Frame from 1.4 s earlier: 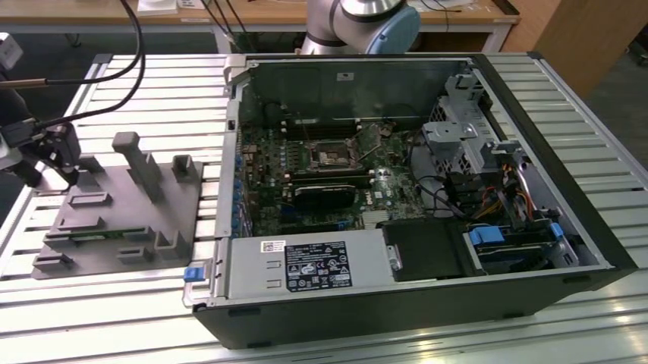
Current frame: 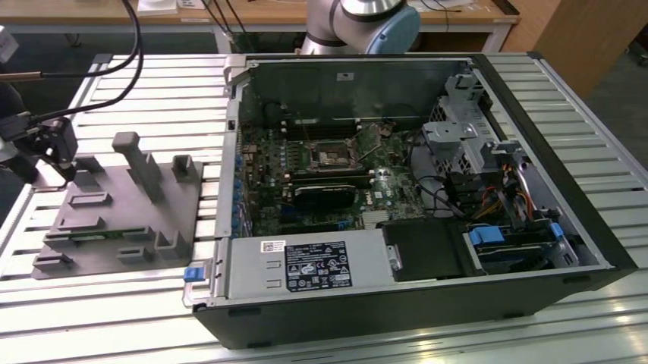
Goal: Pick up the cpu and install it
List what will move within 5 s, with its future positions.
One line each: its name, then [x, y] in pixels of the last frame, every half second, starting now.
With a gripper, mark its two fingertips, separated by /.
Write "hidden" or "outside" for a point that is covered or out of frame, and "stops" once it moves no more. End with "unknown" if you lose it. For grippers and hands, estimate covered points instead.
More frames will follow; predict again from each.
silver square CPU: [49, 177] [47, 175] [46, 174] [45, 172] [43, 170] [41, 169] [40, 167] [38, 165] [36, 162] [34, 160] [32, 158]
gripper: [74, 185]/[41, 187] [73, 184]/[40, 186] [72, 182]/[38, 184] [71, 181]/[37, 183] [70, 180]/[36, 181] [69, 178]/[35, 180] [66, 175]/[32, 177] [64, 172]/[30, 174] [62, 170]/[28, 172] [61, 168]/[26, 170] [59, 166]/[24, 167]

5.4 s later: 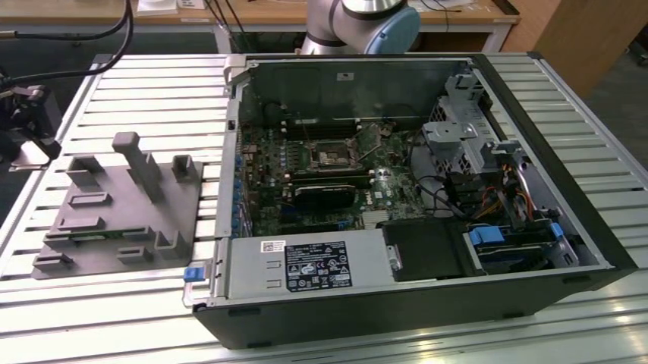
silver square CPU: [30, 156] [29, 154] [27, 152] [25, 150] [23, 147] [21, 144] [19, 142] [17, 140] [15, 137] [11, 132] [9, 128]
gripper: [58, 164]/[23, 166] [57, 162]/[21, 164] [55, 160]/[20, 162] [54, 158]/[18, 159] [52, 155]/[16, 157] [50, 153]/[14, 155] [48, 151]/[12, 153] [47, 149]/[9, 150] [44, 146]/[7, 148] [42, 143]/[4, 144] [38, 138]/outside

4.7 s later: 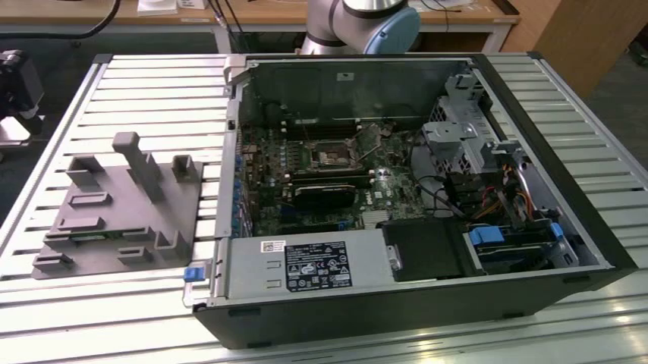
silver square CPU: [10, 130] [8, 127] [5, 123] [3, 119] [1, 116] [0, 113] [0, 110] [0, 107] [0, 105] hidden hidden
gripper: [40, 141]/[2, 142] [36, 137]/outside [33, 133]/outside [31, 130]/outside [29, 127]/outside [27, 124]/outside [24, 121]/outside [22, 118]/outside [18, 114]/outside [14, 109]/outside [10, 103]/outside

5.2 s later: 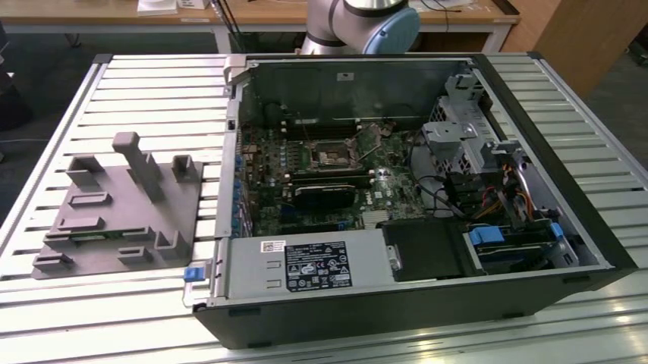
gripper: [8, 100]/outside [2, 94]/outside [2, 93]/outside [8, 93]/outside [13, 92]/outside [17, 92]/outside [22, 92]/outside [27, 92]/outside [33, 91]/outside [38, 91]/outside [43, 91]/[0, 92]

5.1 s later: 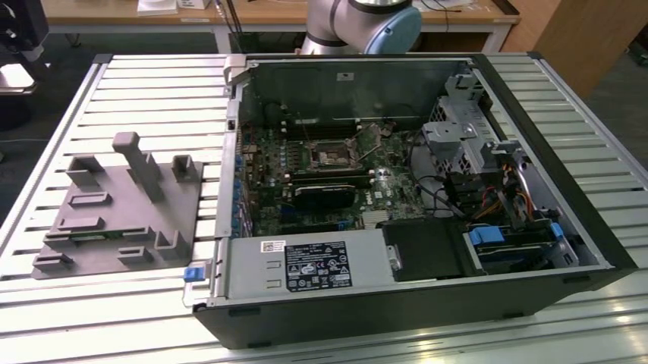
silver square CPU: [13, 78] [18, 78] [23, 78] [29, 78] [33, 78] [37, 78] [43, 78] [48, 78] [53, 78] [57, 77] [62, 77]
gripper: [44, 91]/[1, 92] [49, 91]/[7, 92] [54, 91]/[11, 92] [60, 90]/[17, 91] [64, 90]/[22, 91] [69, 90]/[26, 91] [73, 90]/[31, 91] [77, 90]/[35, 91] [82, 90]/[40, 91] [87, 89]/[45, 90] [92, 89]/[51, 90]

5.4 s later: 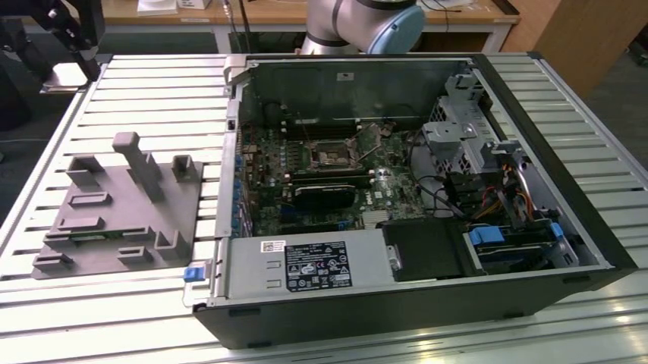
silver square CPU: [67, 77] [73, 77] [80, 77] [87, 77] [94, 76] [100, 76] [111, 75] [120, 74] [127, 74] [134, 73] [141, 73]
gripper: [96, 89]/[55, 90] [102, 89]/[61, 90] [108, 89]/[67, 90] [115, 88]/[74, 89] [121, 88]/[80, 89] [128, 88]/[88, 89] [138, 87]/[98, 88] [147, 87]/[107, 88] [153, 86]/[113, 87] [160, 86]/[120, 87] [166, 85]/[126, 86]

